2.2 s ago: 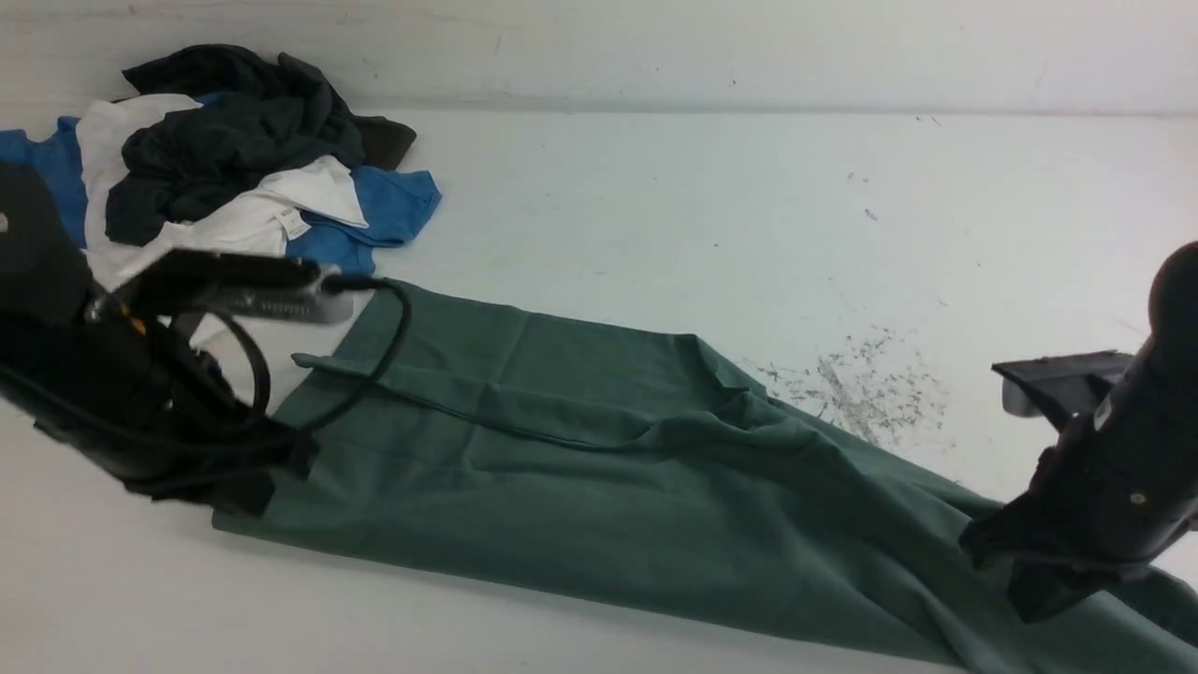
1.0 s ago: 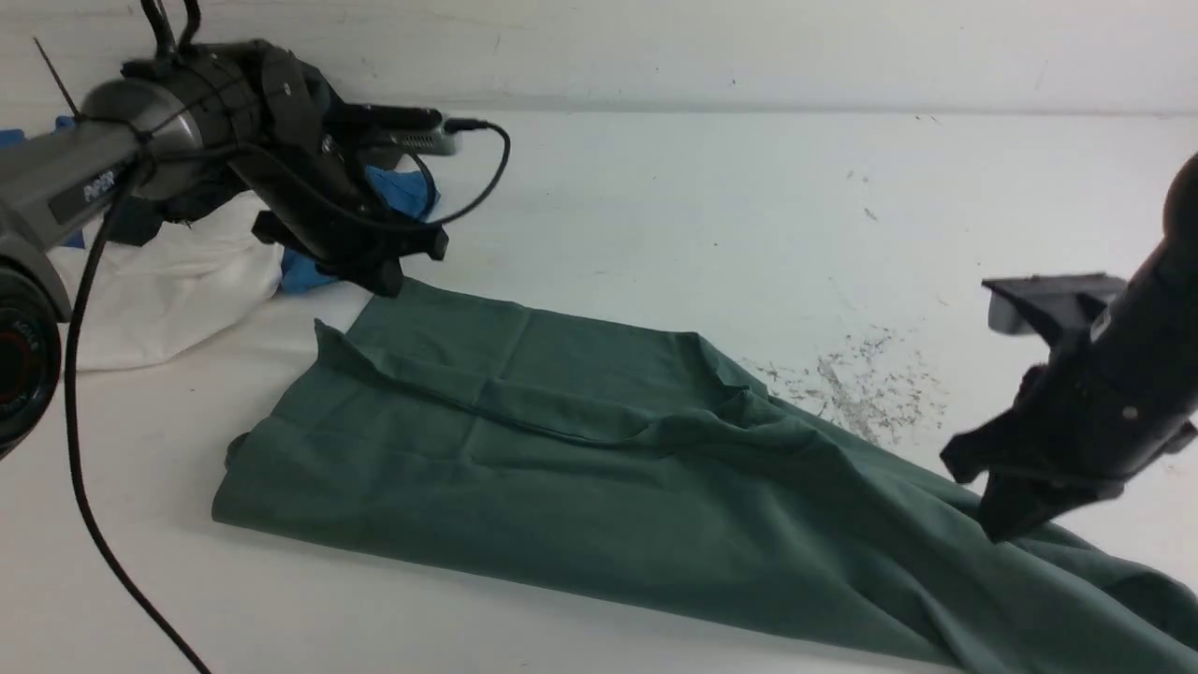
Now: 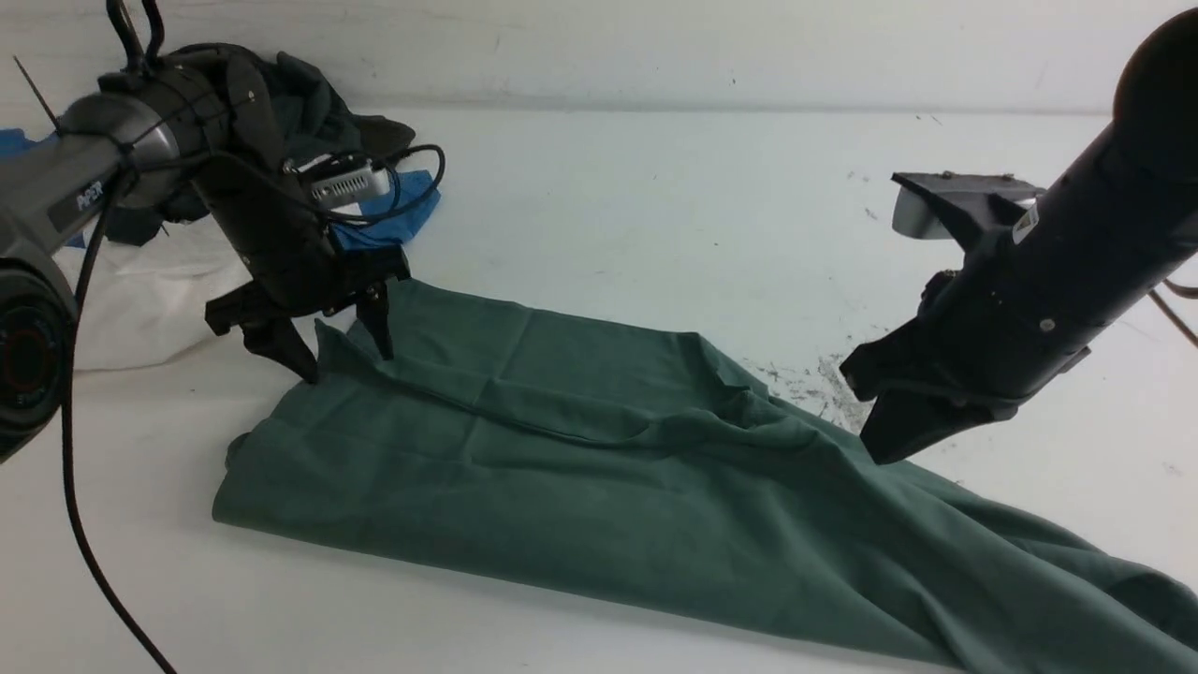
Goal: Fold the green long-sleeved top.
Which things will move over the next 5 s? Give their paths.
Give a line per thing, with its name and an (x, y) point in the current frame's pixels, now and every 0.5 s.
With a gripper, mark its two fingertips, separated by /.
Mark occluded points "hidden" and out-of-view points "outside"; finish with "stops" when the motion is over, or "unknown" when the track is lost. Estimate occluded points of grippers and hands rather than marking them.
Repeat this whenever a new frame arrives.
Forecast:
green long-sleeved top: (663, 485) (672, 479) (661, 462) (642, 445) (640, 444) (647, 438) (669, 424) (691, 409) (704, 401) stops
robot's left gripper: (324, 371)/(387, 352) (358, 374)/(366, 371) (338, 278)/(340, 278) (336, 230)/(338, 229) (335, 230)/(337, 230) (319, 173)/(320, 173) (334, 166)/(335, 166) (337, 178)/(356, 175) (317, 236)/(329, 236) (343, 228)/(343, 228) (374, 328)/(374, 328)
robot's right gripper: (876, 447)/(876, 447) (869, 426)/(869, 426) (872, 355)/(872, 354) (743, 350)/(758, 340) (671, 418)/(703, 377) (692, 298)/(693, 296) (719, 268)/(721, 267) (718, 297)/(721, 295) (792, 320)/(828, 306) (824, 230)/(829, 229) (971, 347)/(972, 347)

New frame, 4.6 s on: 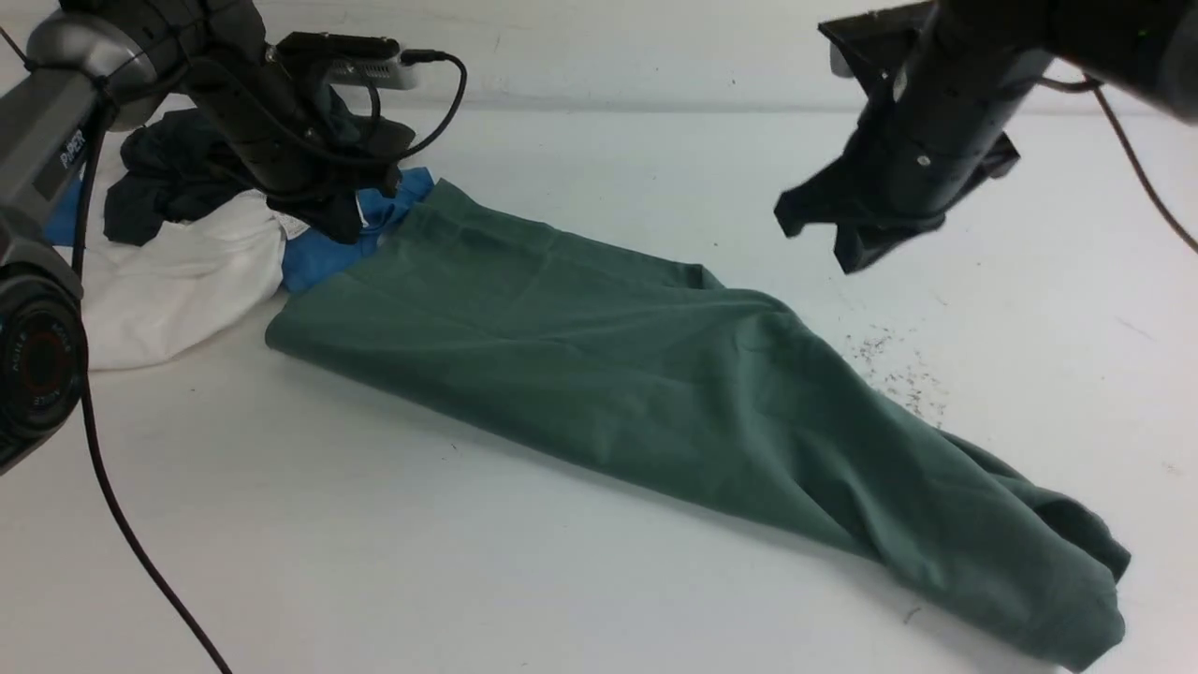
green long-sleeved top: (704, 401) (700, 403) (654, 415) (616, 427) (608, 436) (600, 446) (603, 445) (623, 430) (621, 417) (613, 412) (610, 412)
robot's left gripper: (356, 235)/(356, 235) (369, 333)/(369, 333) (269, 457)/(269, 457) (228, 393)/(228, 393) (353, 426)/(353, 426) (321, 469)/(321, 469) (290, 473)/(290, 473) (290, 487)/(290, 487) (296, 489)/(296, 489) (281, 435)/(281, 435) (373, 451)/(373, 451)
robot's right gripper: (852, 264)/(853, 263) (995, 337)/(995, 337) (1020, 317)/(1020, 317) (1068, 316)/(1080, 315) (1019, 400)/(1097, 389) (972, 503)/(1043, 497) (994, 501)/(1006, 499) (1042, 410)/(1046, 410) (1064, 453)/(1079, 455) (1137, 336)/outside (1107, 481)/(1175, 495)

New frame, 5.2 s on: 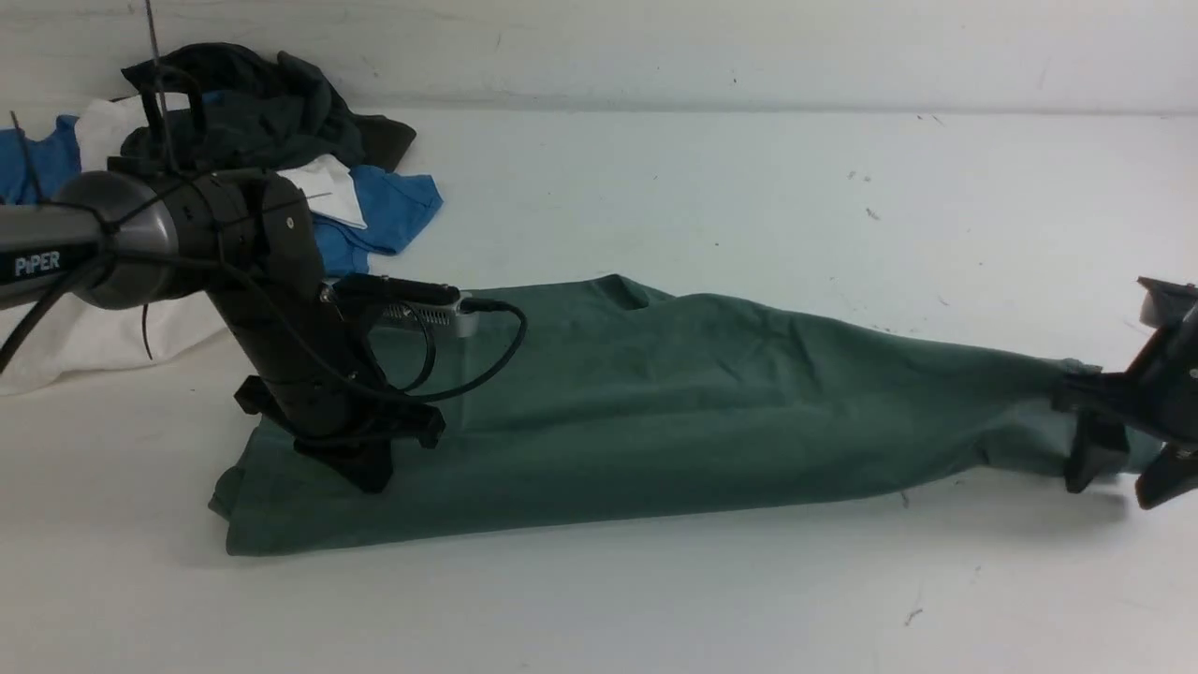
green long-sleeved top: (610, 412) (614, 413) (623, 414) (641, 416) (659, 417) (659, 417) (659, 417) (658, 416) (646, 393) stops
robot's left gripper: (383, 482)/(383, 482) (384, 488)/(384, 488) (383, 485)/(383, 485) (323, 343)/(323, 343) (341, 315)/(350, 316) (337, 333)/(367, 334) (357, 331)/(384, 335) (377, 321)/(379, 321) (357, 204)/(359, 205) (345, 211)/(347, 212) (345, 211)/(347, 211)
robot's right gripper: (1076, 488)/(1139, 502) (1079, 438)/(1092, 440) (1154, 462)/(1161, 462) (1174, 424)/outside (1100, 350)/(1184, 361) (1067, 348)/(1149, 357) (1039, 342)/(1117, 354) (1029, 340)/(1105, 352) (968, 186)/(1034, 202) (724, 233)/(773, 216) (717, 280)/(763, 264)

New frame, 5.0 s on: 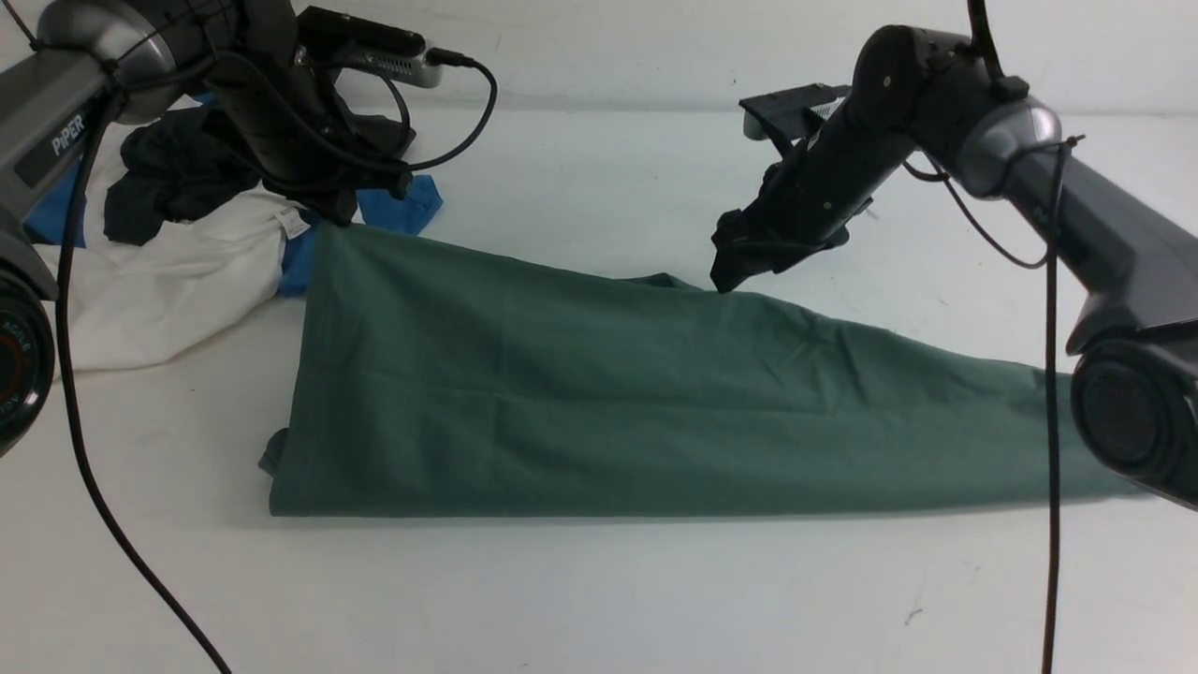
green long-sleeved top: (646, 393) (644, 394) (627, 360) (600, 308) (595, 298) (626, 306) (654, 311) (651, 317) (648, 323) (642, 325) (627, 327)
robot's left gripper: (345, 211)/(347, 211) (339, 218)/(341, 219) (335, 202)/(337, 202) (265, 70)/(267, 71) (302, 156)/(304, 156) (280, 177)/(311, 183) (224, 136)/(230, 138) (239, 333)/(239, 333) (271, 395)/(320, 397) (280, 424)/(336, 424) (301, 420)/(320, 421)
robot's right gripper: (717, 280)/(763, 264) (730, 303)/(773, 282) (732, 299)/(735, 296) (707, 119)/(709, 117) (693, 191)/(697, 189) (673, 185)/(713, 163) (740, 102)/(802, 86) (872, 179)/(875, 178) (1066, 273)/(1066, 273) (1028, 325)/(1088, 329) (973, 339)/(1018, 348)

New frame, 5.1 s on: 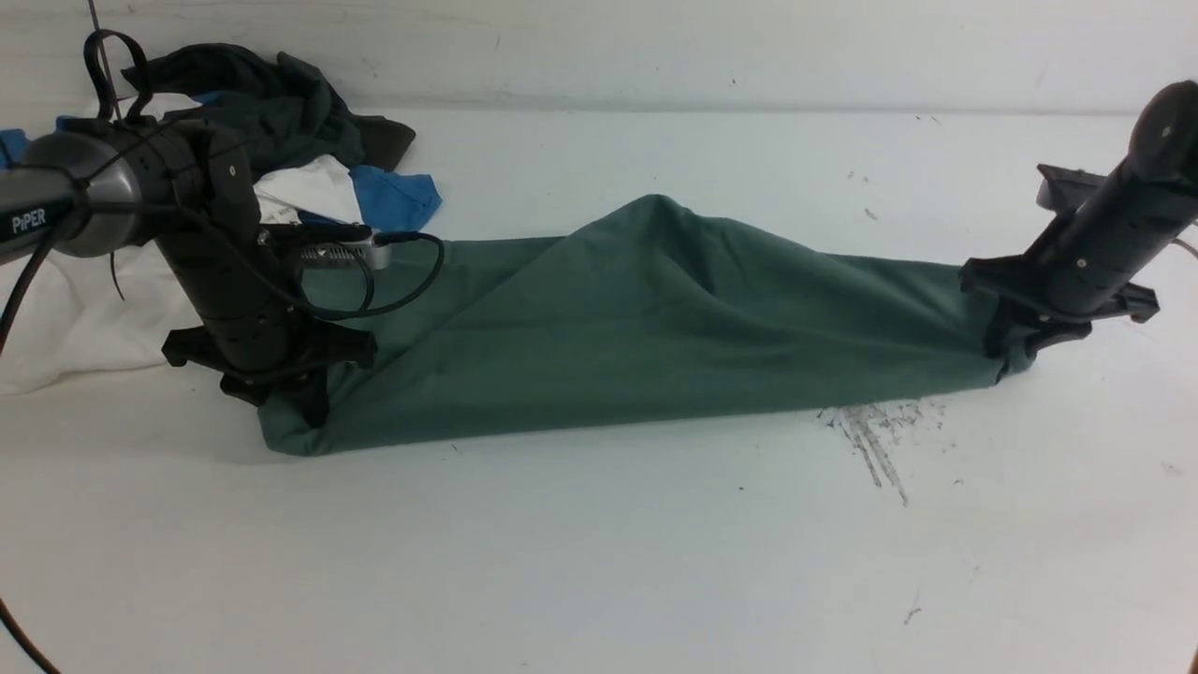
green long-sleeved top: (623, 328) (607, 501) (593, 619) (590, 633) (590, 633) (590, 633) (578, 626) (570, 622) (567, 623) (549, 611) (513, 586)
robot's left gripper: (299, 419)/(318, 419) (200, 563)/(224, 563) outside outside (147, 552)/(218, 554) (200, 561)/(263, 564) (220, 544)/(224, 545) (198, 496)/(203, 497) (209, 508)/(243, 513) (233, 417)/(237, 417) (208, 399)/(213, 399)
robot's right gripper: (993, 351)/(1006, 354) (1150, 497)/(1154, 498) outside outside (996, 659)/(1059, 640) (935, 610)/(998, 590) (923, 594)/(986, 575) (909, 576)/(972, 559) (896, 575)/(959, 561) (892, 569)/(954, 555) (846, 596)/(904, 583)

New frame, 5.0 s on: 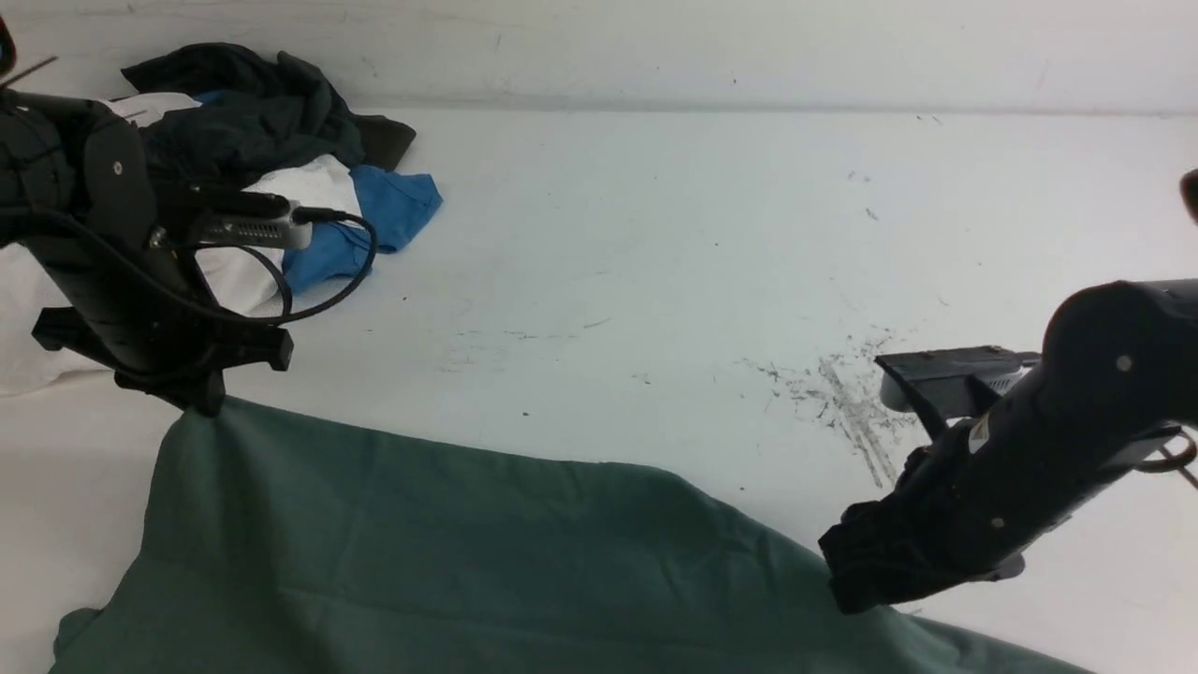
green long-sleeved top: (513, 586) (502, 580) (500, 582) (498, 584) (496, 580) (496, 580) (496, 580) (496, 580) (625, 570) (753, 560) (717, 588)
robot's left gripper: (208, 399)/(213, 399) (216, 389)/(228, 390) (125, 319)/(173, 325) (263, 521)/(263, 521) (240, 459)/(240, 459) (179, 400)/(179, 400) (282, 534)/(282, 534) (282, 537)/(282, 537) (264, 525)/(264, 525) stops
robot's right gripper: (846, 596)/(904, 583) (780, 529)/(783, 528) (736, 544)/(736, 544) (706, 548)/(706, 548) (756, 495)/(756, 495) (1059, 560)/(1060, 560) outside outside outside (1009, 365)/(1018, 366) (670, 607)/(680, 604)

